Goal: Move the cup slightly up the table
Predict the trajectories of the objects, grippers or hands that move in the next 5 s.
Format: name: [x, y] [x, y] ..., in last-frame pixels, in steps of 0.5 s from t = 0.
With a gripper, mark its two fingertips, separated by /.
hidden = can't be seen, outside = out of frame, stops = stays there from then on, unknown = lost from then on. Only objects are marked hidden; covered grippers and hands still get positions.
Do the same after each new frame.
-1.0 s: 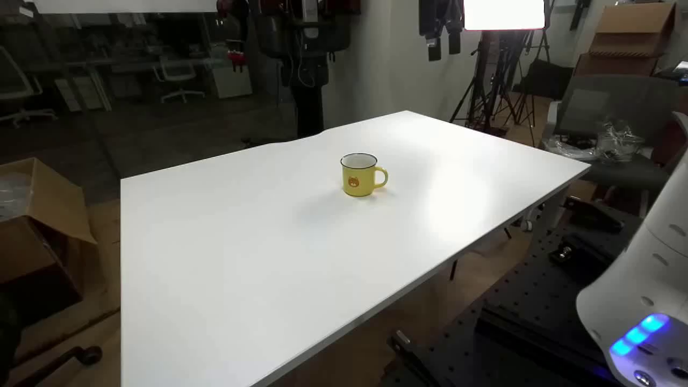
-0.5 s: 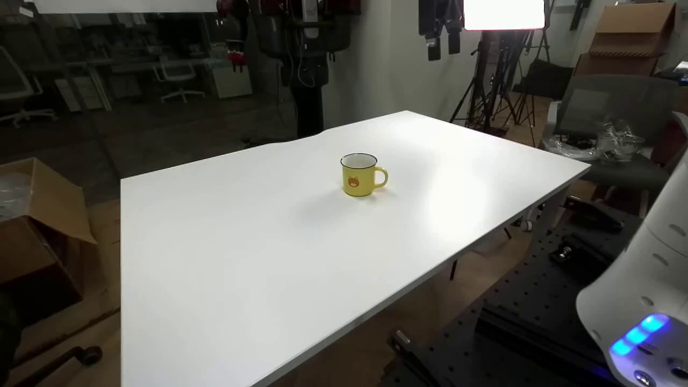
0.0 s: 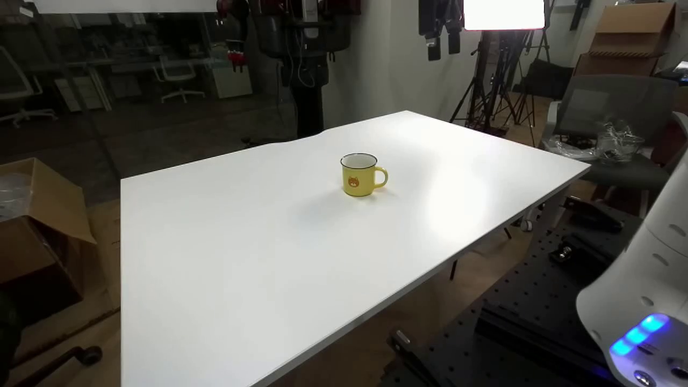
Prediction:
gripper: [453, 53]/[434, 59] [438, 49]/[418, 58] [425, 52]/[405, 63] [396, 84]/[382, 92] [380, 114]/[371, 122] [393, 117]/[384, 131] [388, 125]/[381, 138] [374, 131]/[367, 145] [350, 139]/[345, 152] [342, 134]/[336, 148] [344, 143]/[340, 158]

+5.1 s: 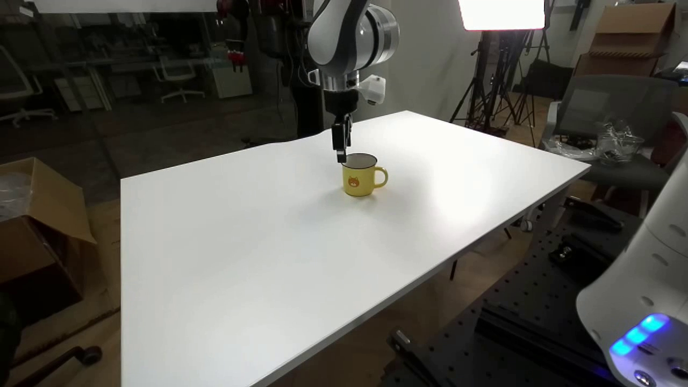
yellow mug: [361, 174] [361, 174] [361, 174] [362, 175] [364, 175] [376, 172] [389, 168] [402, 164] [391, 175] [356, 166] [345, 161]
gripper: [346, 145]/[342, 160] [361, 149]/[358, 166] [366, 154]/[364, 172] [369, 163]/[373, 180] [371, 173]/[375, 183] [376, 175]/[377, 177] [385, 172]/[386, 173] [404, 160]/[406, 165] [391, 173]/[394, 180] [356, 159]/[357, 161] [347, 154]/[347, 156]

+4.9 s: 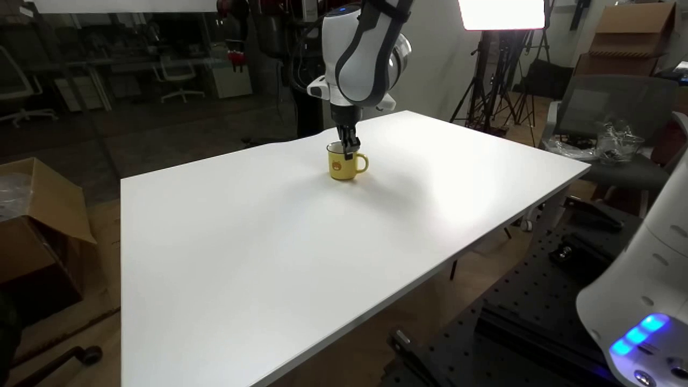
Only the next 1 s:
gripper: [347, 155]/[348, 157] [345, 148]/[349, 154] [339, 134]/[348, 148]

